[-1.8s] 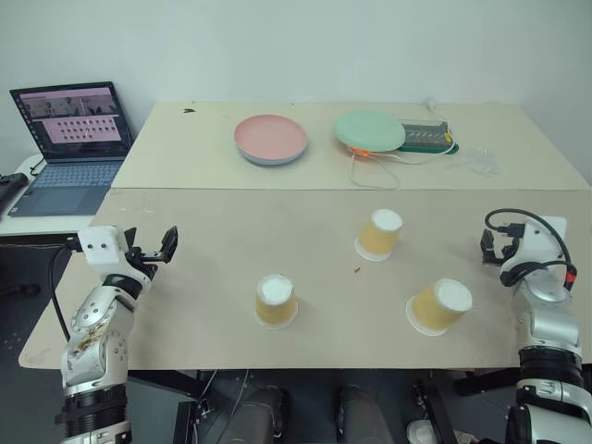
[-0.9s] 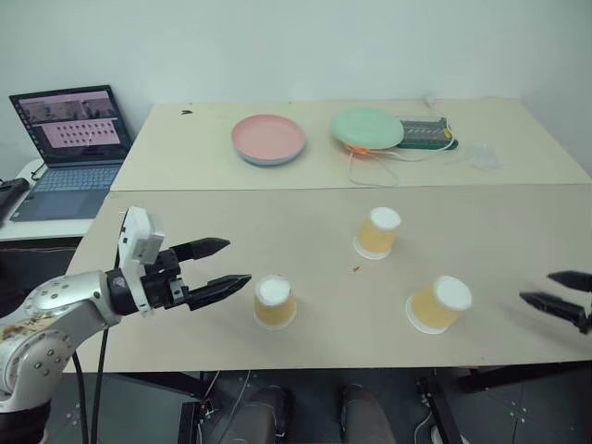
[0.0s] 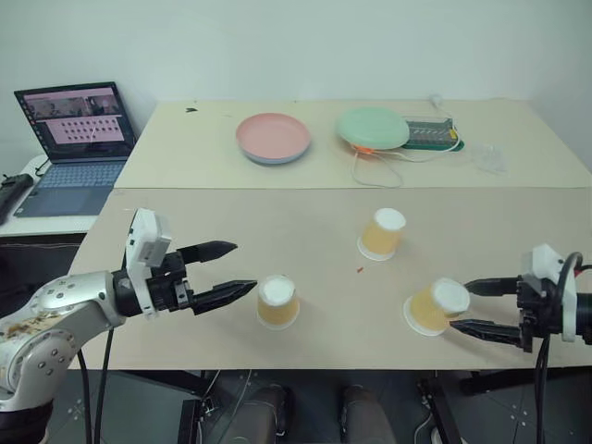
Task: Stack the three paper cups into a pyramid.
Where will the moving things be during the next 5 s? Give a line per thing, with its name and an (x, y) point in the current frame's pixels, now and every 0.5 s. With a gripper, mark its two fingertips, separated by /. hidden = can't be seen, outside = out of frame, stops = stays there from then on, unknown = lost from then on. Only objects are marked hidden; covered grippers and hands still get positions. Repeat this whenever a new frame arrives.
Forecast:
yellow paper cup: (436, 307) (430, 307) (421, 295) (359, 265) (328, 253) (317, 253) stops
yellow paper cup: (381, 234) (383, 234) (381, 234) (381, 234) (377, 233) stops
right gripper: (463, 285)/(449, 323) (435, 277)/(424, 314) (431, 265)/(417, 298) (360, 236)/(358, 273) (323, 225)/(327, 263) (308, 227)/(314, 265) (357, 198)/(346, 230) (409, 176)/(380, 202) (407, 192)/(379, 215) (399, 214)/(374, 237) (393, 207)/(367, 228)

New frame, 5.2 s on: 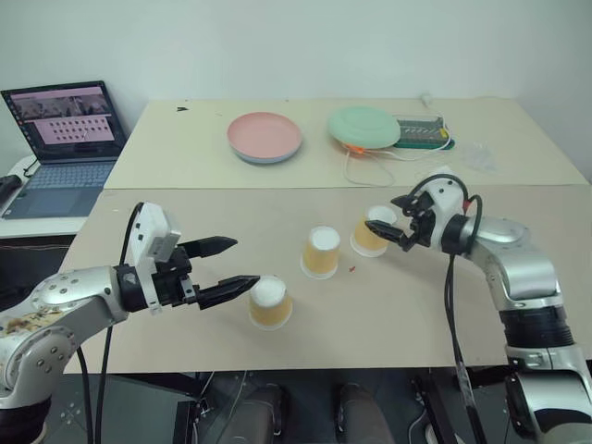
yellow paper cup: (373, 232) (372, 231) (367, 232) (363, 241) (357, 251) stops
left gripper: (238, 241)/(261, 277) (237, 241)/(260, 277) (236, 241)/(259, 277) (236, 241)/(259, 276) (236, 241)/(259, 276) (236, 241)/(259, 276) (236, 245)/(258, 281) (243, 261)/(262, 298) (255, 274)/(271, 313) (261, 275)/(276, 315) (263, 276)/(279, 316)
right gripper: (390, 201)/(364, 222) (386, 203)/(361, 225) (377, 208)/(356, 225) (370, 215)/(352, 236) (361, 224)/(348, 250) (353, 227)/(342, 257) (355, 215)/(343, 251) (370, 216)/(357, 254) (388, 236)/(374, 275) (406, 228)/(388, 263) (400, 233)/(385, 270)

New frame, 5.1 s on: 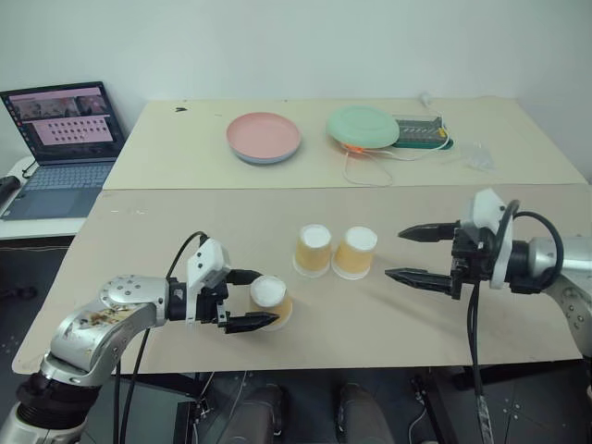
yellow paper cup: (271, 302) (271, 302) (271, 301) (271, 298) (271, 298) (268, 297) (274, 300) (278, 295) stops
left gripper: (264, 276)/(279, 316) (265, 275)/(280, 314) (265, 272)/(280, 309) (255, 211)/(266, 244) (243, 154)/(250, 187) (253, 230)/(256, 262) (259, 277)/(264, 312) (269, 268)/(276, 305) (276, 267)/(282, 306) (282, 264)/(287, 305) (281, 264)/(288, 298)

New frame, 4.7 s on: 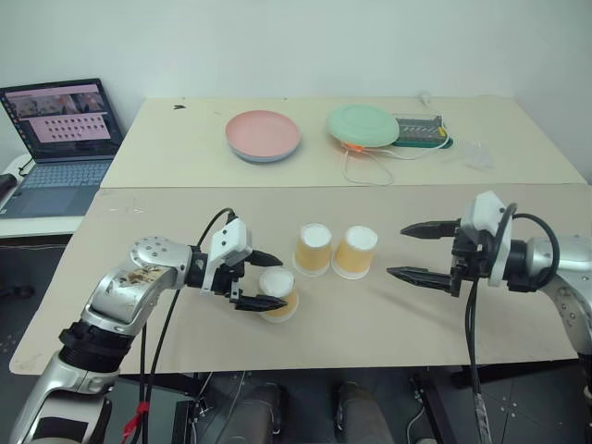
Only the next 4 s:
yellow paper cup: (278, 295) (278, 288) (286, 78) (334, 191) (336, 202) (339, 213) (339, 220) stops
left gripper: (283, 264)/(288, 303) (280, 265)/(288, 294) (273, 30)/(290, 68) (331, 156)/(343, 183) (338, 169)/(347, 198) (344, 182)/(351, 212) (348, 185)/(352, 214) (350, 161)/(352, 190) (338, 96)/(344, 130)

